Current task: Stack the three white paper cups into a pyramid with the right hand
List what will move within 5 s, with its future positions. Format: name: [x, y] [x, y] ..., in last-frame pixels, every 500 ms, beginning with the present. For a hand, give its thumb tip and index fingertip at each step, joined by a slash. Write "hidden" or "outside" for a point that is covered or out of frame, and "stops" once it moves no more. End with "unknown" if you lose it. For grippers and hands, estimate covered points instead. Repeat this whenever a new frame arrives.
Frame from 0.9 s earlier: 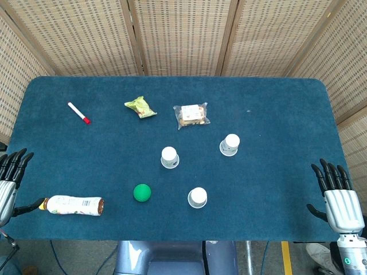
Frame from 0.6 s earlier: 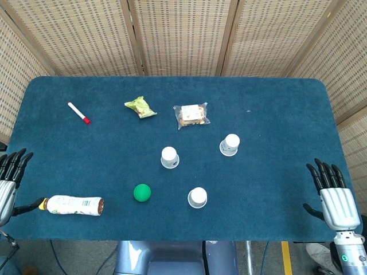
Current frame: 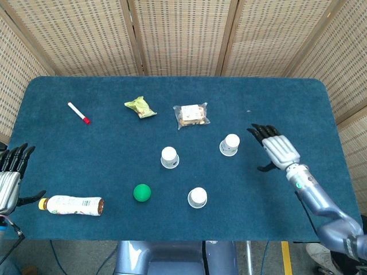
white paper cup: [230, 145] [230, 145] [227, 148] [201, 155] [192, 156] stops
white paper cup: [197, 198] [197, 198] [197, 198] [197, 198] [197, 198] [197, 198] [197, 198] [197, 198] [196, 197] [190, 186] [183, 157]
right robot hand: [257, 168]/[247, 129] [237, 156]/[224, 125] [225, 156]/[220, 139] [201, 165]/[191, 148] [192, 166]/[182, 149] [194, 168]/[173, 137] [208, 194]/[179, 165] [210, 207]/[180, 182] [203, 206]/[182, 189] [196, 194]/[184, 179] [187, 166]/[177, 150]

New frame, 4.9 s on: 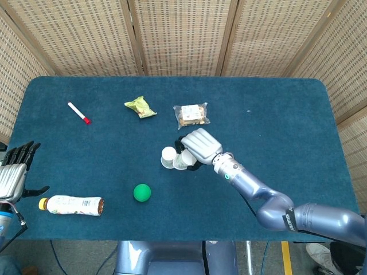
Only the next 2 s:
white paper cup: [184, 159] [179, 150] [181, 151] stops
right robot hand: [189, 168]/[178, 152] [181, 159]/[171, 144] [185, 163]/[166, 132] [189, 159]/[167, 122] [251, 158]/[240, 117]

